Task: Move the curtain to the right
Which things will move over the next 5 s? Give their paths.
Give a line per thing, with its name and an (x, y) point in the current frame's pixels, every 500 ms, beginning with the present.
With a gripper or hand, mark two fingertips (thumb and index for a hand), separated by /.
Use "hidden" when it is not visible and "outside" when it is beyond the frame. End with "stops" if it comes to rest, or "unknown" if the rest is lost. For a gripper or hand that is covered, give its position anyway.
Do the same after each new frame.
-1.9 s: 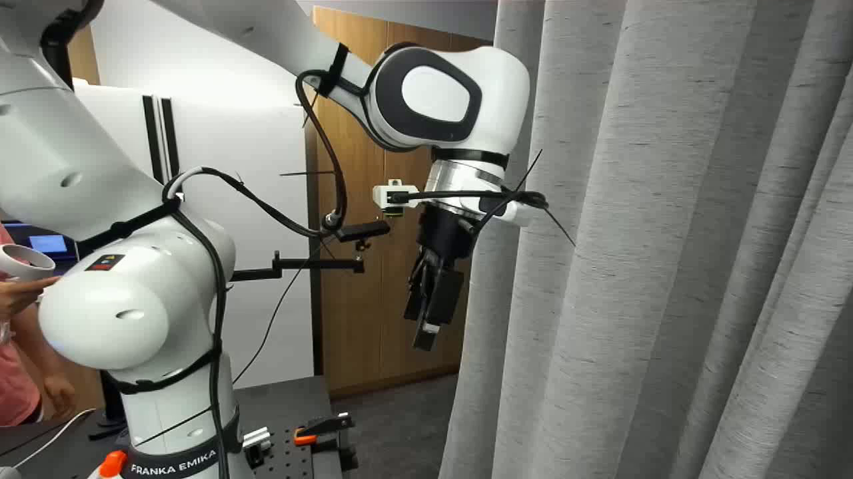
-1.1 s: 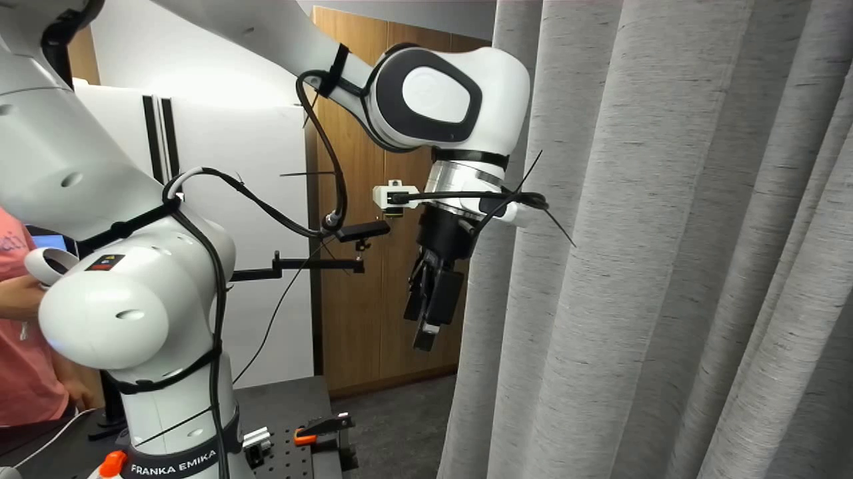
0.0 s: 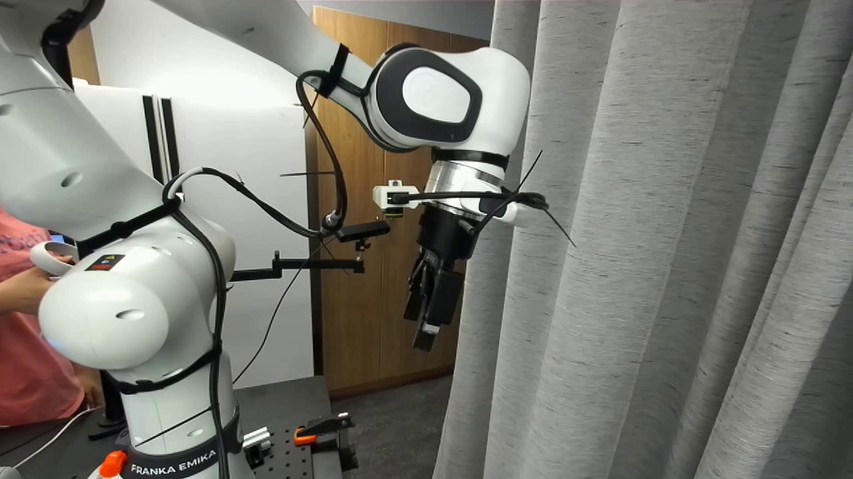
hand on the left: (47, 267)/(64, 282) (75, 254)/(89, 265) outside outside outside outside outside outside outside outside outside
gripper: (423, 349)/(412, 321) (435, 343)/(421, 318) (454, 313)/(429, 299) (446, 289)/(415, 284) (444, 278)/(410, 276) (444, 274)/(410, 272) (444, 277)/(410, 274) (448, 254)/(416, 251) (456, 233)/(426, 229) (472, 218)/(442, 215) (484, 206)/(454, 207)

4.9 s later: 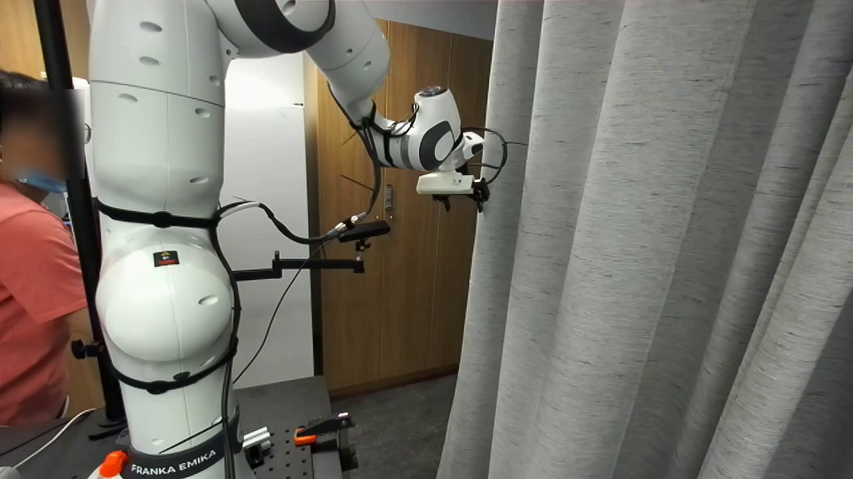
hand on the left: outside outside outside outside (219, 235)/(229, 246) outside outside outside outside outside (53, 190)/(75, 200)
hand on the right: outside outside outside outside (73, 396)/(82, 401) (79, 400)/(90, 403) (81, 402)/(92, 406) (79, 403)/(92, 407) (76, 404)/(91, 407) (70, 406)/(87, 408) (57, 409)/(76, 412)
gripper: (480, 209)/(450, 209) (495, 202)/(465, 203) (502, 199)/(472, 200) (503, 192)/(473, 194) (505, 182)/(475, 185) (502, 188)/(484, 190) (490, 197)/(489, 197) (491, 200)/(490, 200) (491, 201)/(490, 201) (493, 202)/(493, 202) (500, 203)/(500, 203)

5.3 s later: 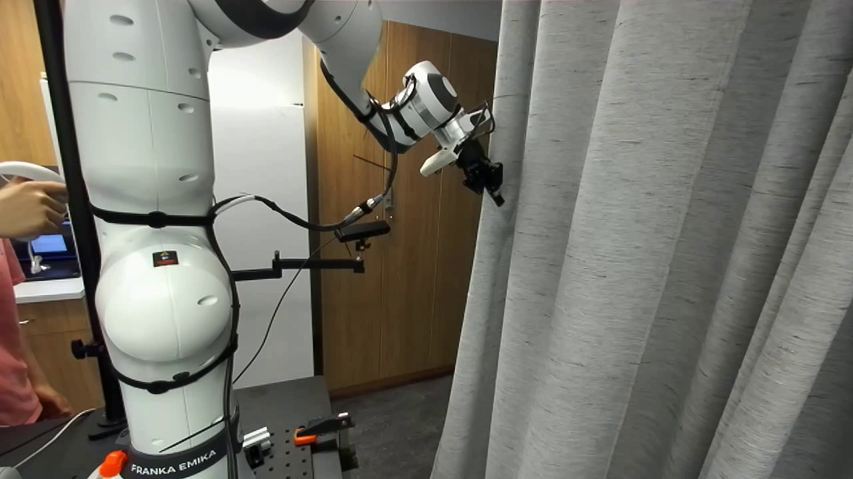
grey curtain: (661, 246) (663, 246) (666, 245) (670, 245) (684, 245) (717, 252) (736, 261) (727, 251) (720, 242) (724, 241) (728, 241)
hand on the right: (48, 411)/(69, 414) (32, 414)/(51, 417) (16, 417)/(32, 420) (3, 419)/(17, 423) outside outside outside outside outside outside outside
gripper: (502, 202)/(501, 203) (504, 201)/(503, 201) (505, 199)/(505, 200) (519, 195)/(519, 195) (567, 170)/(566, 170) (642, 137)/(641, 137) (822, 40)/(819, 42) outside outside stops

